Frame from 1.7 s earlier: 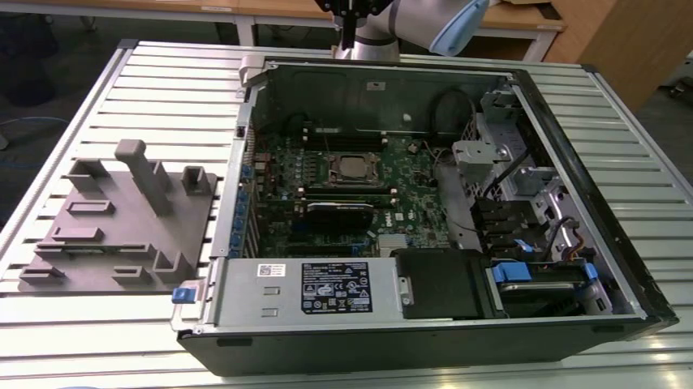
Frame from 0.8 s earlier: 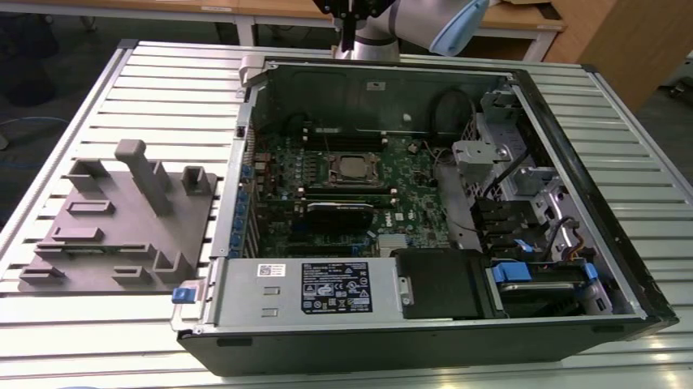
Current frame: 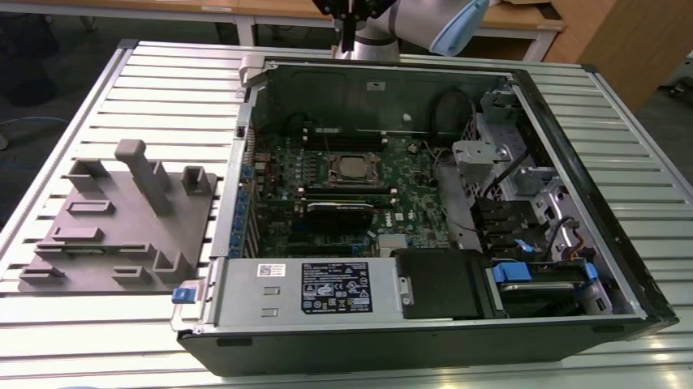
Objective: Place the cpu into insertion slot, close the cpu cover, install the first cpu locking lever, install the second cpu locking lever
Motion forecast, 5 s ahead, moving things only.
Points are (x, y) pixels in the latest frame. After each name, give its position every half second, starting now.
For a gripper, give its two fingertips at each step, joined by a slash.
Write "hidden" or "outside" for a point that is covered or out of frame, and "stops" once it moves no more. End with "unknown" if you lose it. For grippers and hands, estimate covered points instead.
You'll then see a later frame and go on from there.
gripper: (344, 82)/(344, 82) (344, 83)/(344, 83) (344, 85)/(344, 85) (344, 87)/(344, 87) (344, 88)/(344, 88) (344, 89)/(344, 89) (344, 91)/(343, 91) (344, 93)/(343, 93) stops

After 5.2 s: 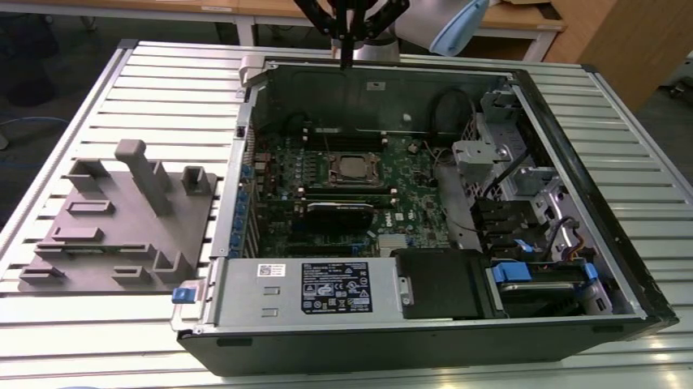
gripper: (343, 99)/(343, 99) (343, 99)/(343, 99) (343, 101)/(343, 101) (343, 102)/(343, 102) (343, 103)/(343, 103) (343, 104)/(343, 104) (343, 106)/(343, 106) (343, 107)/(343, 107) (343, 109)/(343, 109) stops

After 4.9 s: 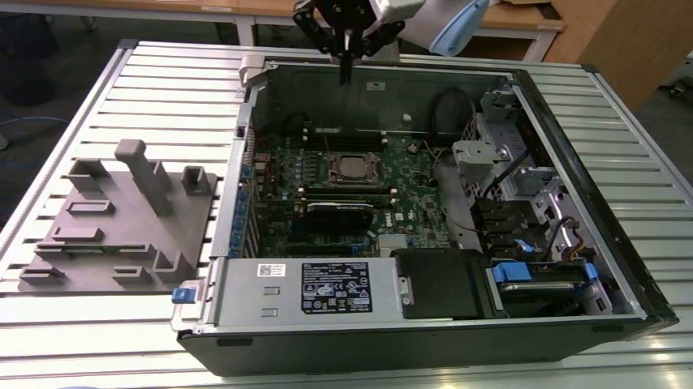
gripper: (342, 113)/(342, 113) (342, 116)/(342, 116) (342, 118)/(342, 118) (342, 121)/(342, 121) (342, 123)/(342, 123) (342, 126)/(341, 126) (341, 128)/(341, 128) (341, 130)/(341, 130) stops

